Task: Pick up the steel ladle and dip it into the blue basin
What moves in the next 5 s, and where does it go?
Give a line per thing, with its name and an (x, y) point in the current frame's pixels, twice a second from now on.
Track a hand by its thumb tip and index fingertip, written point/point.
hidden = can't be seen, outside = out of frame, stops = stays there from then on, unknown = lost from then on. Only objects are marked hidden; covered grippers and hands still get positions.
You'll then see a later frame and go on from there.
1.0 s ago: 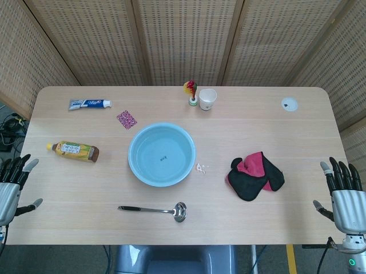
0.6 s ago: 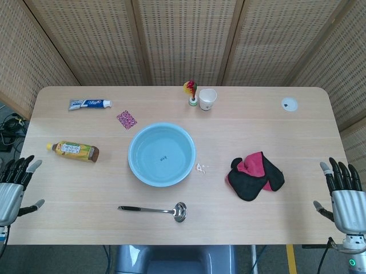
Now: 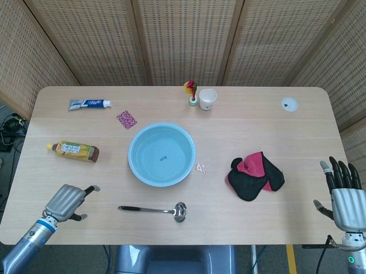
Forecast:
steel ladle with black handle: (154, 211) (154, 211) (154, 211) (154, 211) (154, 210) (153, 211) (147, 210) (145, 199) (149, 177) (149, 149) (149, 152)
left robot hand: (86, 216)/(99, 190) (116, 216)/(122, 205) (130, 215)/(137, 205) (136, 213)/(142, 205) (137, 212)/(143, 205) (136, 210)/(141, 204) (131, 205)/(135, 199) (127, 194)/(131, 189) (129, 173)/(133, 168) (130, 149)/(132, 143) (132, 152)/(135, 146)
right robot hand: (315, 200)/(321, 162) (316, 200)/(324, 161) (317, 199)/(325, 160) (318, 199)/(326, 159) (318, 199)/(327, 159) (319, 199)/(327, 159) (318, 199)/(327, 159) (318, 198)/(328, 159) (319, 197)/(329, 158) (321, 195)/(331, 156) (323, 194)/(334, 154)

